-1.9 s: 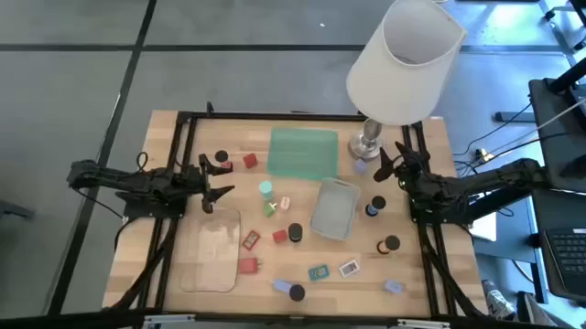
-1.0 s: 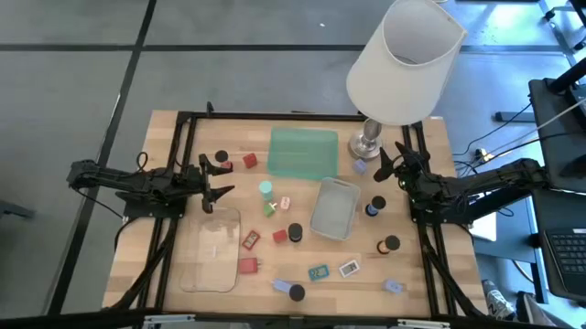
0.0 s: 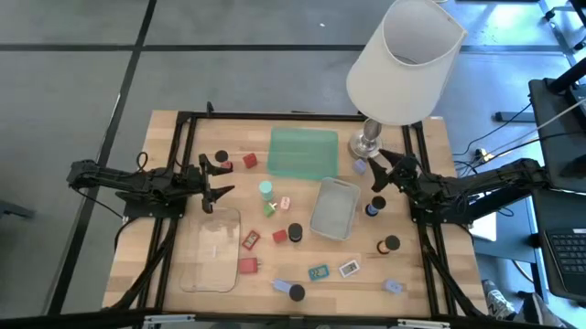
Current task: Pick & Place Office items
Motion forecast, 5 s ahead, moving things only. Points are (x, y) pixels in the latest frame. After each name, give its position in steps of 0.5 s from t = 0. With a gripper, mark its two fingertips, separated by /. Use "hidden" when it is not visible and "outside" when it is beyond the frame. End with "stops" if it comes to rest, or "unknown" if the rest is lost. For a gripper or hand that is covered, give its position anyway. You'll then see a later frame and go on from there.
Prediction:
robot's left gripper: (233, 172)/(235, 186) (229, 165)/(231, 180) (223, 154)/(226, 167) (211, 138)/(218, 147) (211, 138)/(219, 147) (213, 140)/(220, 149) stops
robot's right gripper: (368, 159)/(378, 150) (363, 166)/(370, 157) (365, 163)/(374, 154) (366, 159)/(375, 151) (363, 156)/(374, 148) (356, 157)/(369, 153) (350, 157)/(365, 149) (349, 161)/(366, 154) (350, 165)/(365, 159) (353, 164)/(363, 160) (356, 164)/(361, 161)

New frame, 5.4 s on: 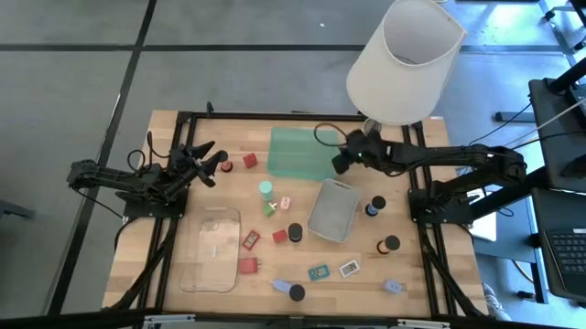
robot's right gripper: (339, 146)/(345, 142) (317, 142)/(322, 138) (316, 144)/(321, 140) (318, 147)/(323, 143) (319, 148)/(325, 143) (320, 146)/(326, 142) (321, 137)/(327, 132) (343, 181)/(349, 171) (360, 198)/(371, 185) (366, 200)/(378, 187) (371, 205)/(383, 191)

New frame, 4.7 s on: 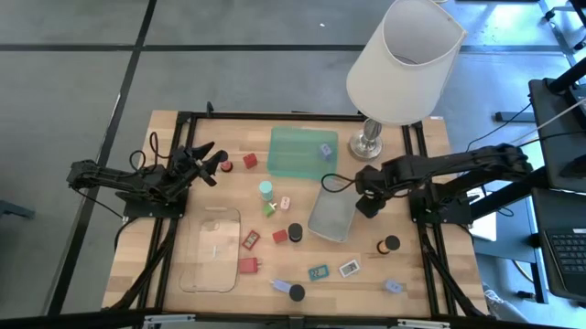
robot's right gripper: (367, 204)/(378, 191) (371, 205)/(383, 191) (379, 209)/(391, 196) (381, 206)/(389, 197) (368, 185)/(377, 176) (350, 195)/(355, 183) (336, 196)/(339, 184) (330, 200)/(333, 188) (331, 201)/(333, 186) (348, 190)/(351, 174) (374, 199)/(379, 184)

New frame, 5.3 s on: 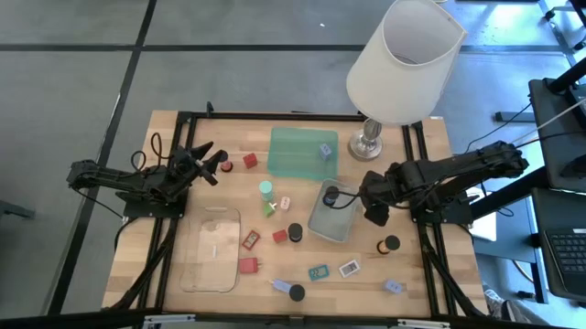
orange bottle with black cap: (388, 245) (388, 245) hidden hidden hidden hidden hidden (381, 234) hidden hidden hidden
robot's right gripper: (375, 206)/(384, 191) (378, 218)/(393, 204) (381, 228)/(397, 216) (379, 238)/(395, 226) (382, 248)/(397, 237) (384, 251)/(399, 239) (387, 249)/(397, 241) (376, 231)/(385, 222) (355, 203)/(362, 192) (345, 207)/(350, 196) (341, 204)/(345, 192)

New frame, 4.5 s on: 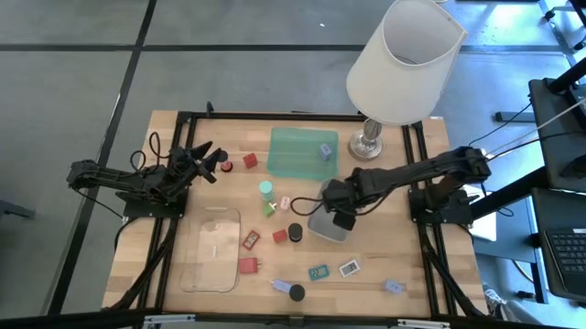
robot's left gripper: (213, 142)/(221, 149) (213, 142)/(221, 149) (214, 143)/(222, 150) (214, 143)/(222, 150) (214, 143)/(222, 150) (214, 143)/(222, 150) (225, 154)/(228, 165) (235, 159)/(238, 170) (247, 162)/(252, 174) stops
robot's right gripper: (345, 207)/(350, 196) (341, 204)/(345, 192) (346, 204)/(351, 193) (342, 203)/(348, 192) (345, 202)/(351, 192) (346, 203)/(354, 187) (342, 195)/(350, 178) (339, 199)/(346, 182) (322, 205)/(329, 188) (304, 225)/(303, 204) (295, 237)/(291, 216)

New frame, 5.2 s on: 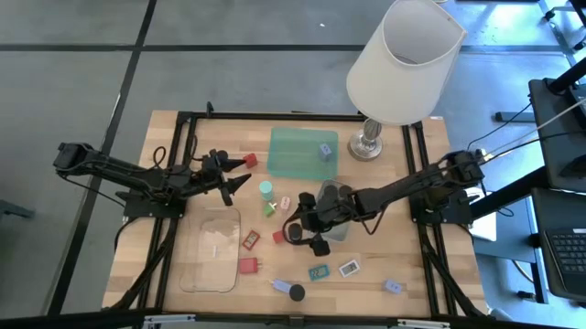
dark bottle with black cap: (295, 232) (295, 232) (295, 232) (295, 231) (296, 225) (310, 202) (324, 202) (327, 206) stops
robot's right gripper: (293, 243)/(288, 222) (290, 240)/(286, 219) (293, 239)/(291, 219) (293, 237)/(292, 218) (291, 234)/(291, 221) (309, 201)/(312, 187) (324, 206)/(329, 193) (326, 208)/(332, 197) (327, 203)/(333, 192) (323, 211)/(328, 200) (322, 210)/(327, 199)

